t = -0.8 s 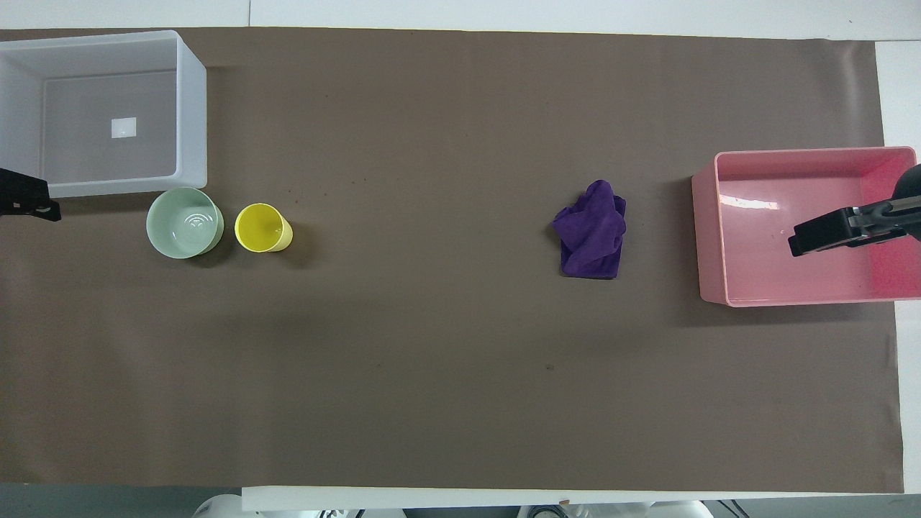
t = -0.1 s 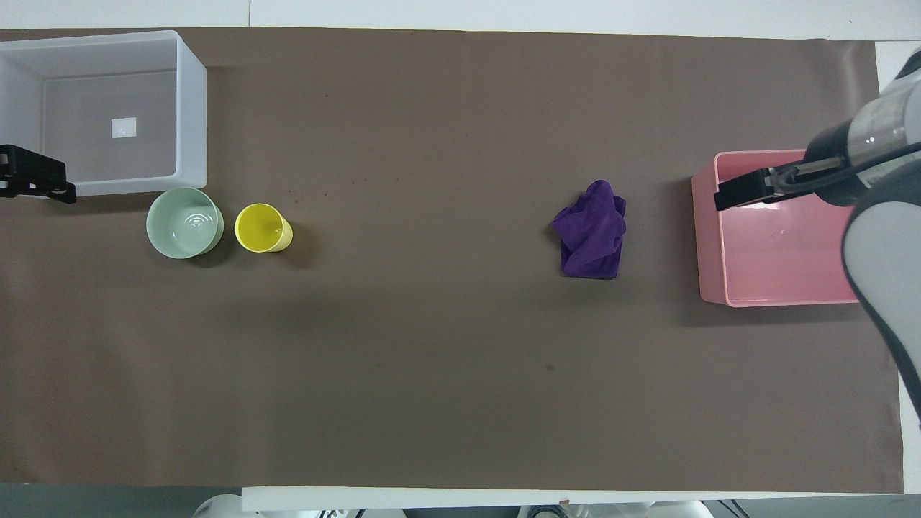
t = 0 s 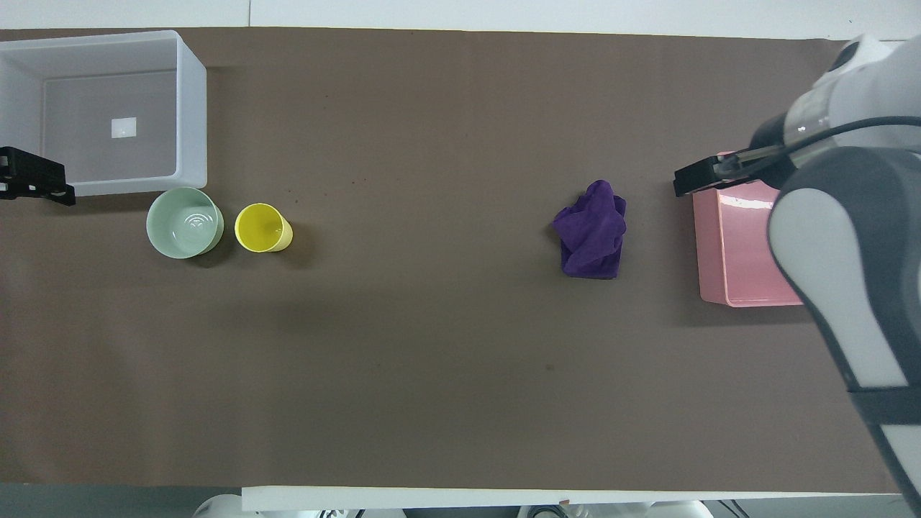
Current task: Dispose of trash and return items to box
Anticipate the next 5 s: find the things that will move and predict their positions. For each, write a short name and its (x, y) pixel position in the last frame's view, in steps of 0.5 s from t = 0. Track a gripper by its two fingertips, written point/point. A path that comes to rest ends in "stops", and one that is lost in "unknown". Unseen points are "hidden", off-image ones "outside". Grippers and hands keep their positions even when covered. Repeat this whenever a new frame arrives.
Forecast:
purple cloth: (590, 232) (590, 232) (591, 231) (627, 219) (778, 206) (792, 234) (790, 246) (778, 249) stops
pale green bowl: (184, 223) (184, 223) (184, 223) (185, 224) (185, 231) (123, 162) (126, 124) (143, 121) stops
yellow cup: (263, 227) (263, 227) (263, 227) (263, 227) (263, 227) (263, 227) (263, 227) (263, 227) (263, 227) (263, 228) (248, 213)
robot's left gripper: (69, 193)/outside (113, 203)/(51, 226) (186, 234)/(135, 253) (197, 238)/(155, 254) (163, 245)/(161, 245) (81, 179)/(80, 180) (108, 143)/(107, 144) (113, 104)/(77, 121) (218, 188)/(159, 211) (250, 234)/(215, 249) (228, 219)/(227, 219)
robot's right gripper: (748, 177)/(684, 189) (626, 191)/(574, 201) (607, 221)/(581, 226) (634, 204)/(627, 205) (805, 189)/(796, 190) (845, 225)/(838, 225) (807, 233)/(792, 233) (835, 215)/(780, 218) (796, 188)/(733, 189) (823, 185)/(754, 186) (880, 210)/(803, 225)

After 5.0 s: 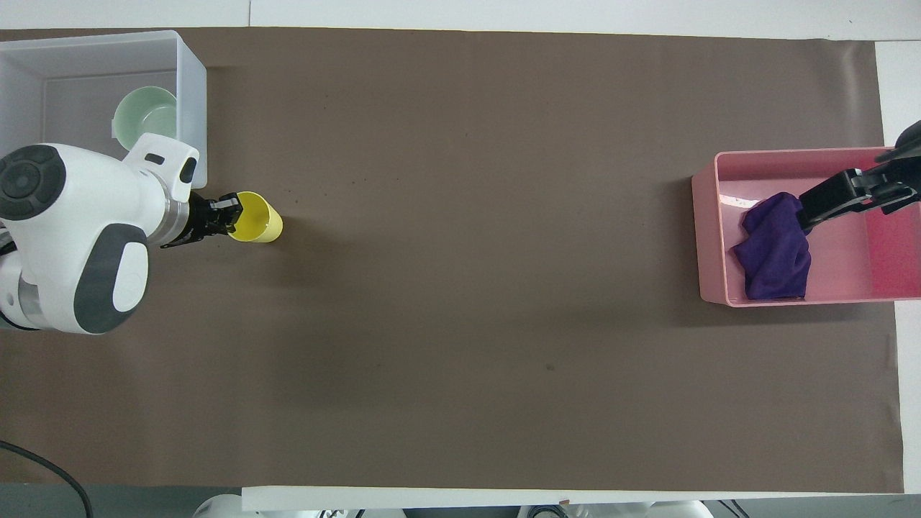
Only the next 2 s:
yellow cup: (253, 217) (157, 149) (121, 115) (138, 119) (135, 119)
robot's left gripper: (230, 223)/(228, 224) (125, 126)/(123, 127) (106, 127)/(104, 128) (126, 119)/(85, 140) (36, 194)/outside
robot's right gripper: (881, 207)/(804, 221) (878, 228)/(803, 242) stops

